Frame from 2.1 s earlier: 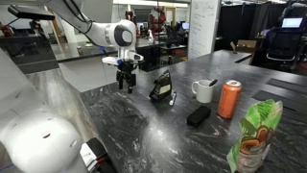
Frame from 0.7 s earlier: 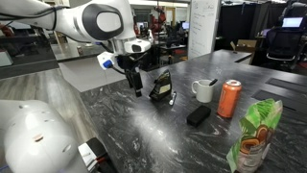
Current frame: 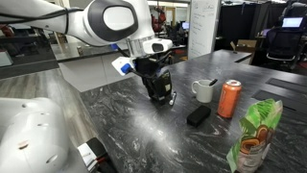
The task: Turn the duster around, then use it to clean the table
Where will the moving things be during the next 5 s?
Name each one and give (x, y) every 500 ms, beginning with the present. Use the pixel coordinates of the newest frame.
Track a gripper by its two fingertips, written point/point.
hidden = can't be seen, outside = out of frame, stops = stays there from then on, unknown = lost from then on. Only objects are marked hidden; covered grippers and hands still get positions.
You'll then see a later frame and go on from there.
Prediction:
black rectangular duster: (199, 116) (199, 116) (199, 116) (199, 116) (199, 116) (198, 116) (197, 120) (187, 123) (165, 95) (161, 75) (162, 81)
gripper: (162, 104)/(152, 96) (172, 105)/(159, 98) (179, 104)/(163, 97) (189, 118)/(171, 111) (197, 125)/(179, 118) (197, 126)/(184, 119) (197, 128)/(187, 124) (186, 136)/(175, 132) (154, 94)/(146, 99) (161, 70)/(149, 78) (168, 82)/(153, 85)

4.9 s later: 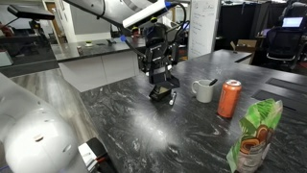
black rectangular duster: (165, 80) (157, 85) (158, 92) (159, 96) (159, 105) (159, 115) (167, 118) stops
gripper: (169, 79)/(154, 83) (161, 78)/(144, 80) (164, 84)/(149, 83) (168, 88)/(152, 86) (170, 88)/(153, 86) (177, 85)/(150, 81) (178, 78)/(152, 77) (169, 66)/(144, 68) (168, 63)/(147, 67) (164, 78)/(148, 78) (167, 89)/(153, 85)

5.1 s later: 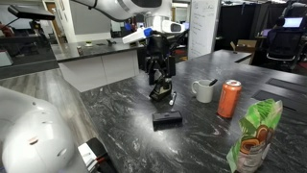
black rectangular duster: (167, 119) (167, 119) (167, 119) (167, 119) (167, 119) (167, 119) (167, 119) (168, 118) (174, 111) (179, 109) (185, 110)
gripper: (167, 89)/(153, 85) (170, 84)/(158, 79) (177, 87)/(169, 77) (174, 101)/(171, 90) (168, 111)/(164, 99) (168, 119)/(163, 106) (168, 123)/(162, 111) (170, 121)/(166, 114) (175, 114)/(172, 108) (182, 111)/(177, 104) (188, 112)/(182, 106)

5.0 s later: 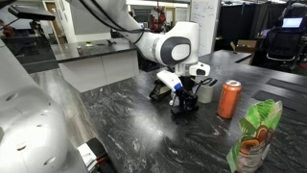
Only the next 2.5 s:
black rectangular duster: (185, 110) (188, 113) (195, 121) (198, 128) (193, 121) (188, 113)
gripper: (188, 112)/(182, 106) (191, 115)/(185, 110) (198, 124)/(192, 117) (203, 135)/(196, 126) (196, 123)/(189, 116) (192, 113)/(185, 109)

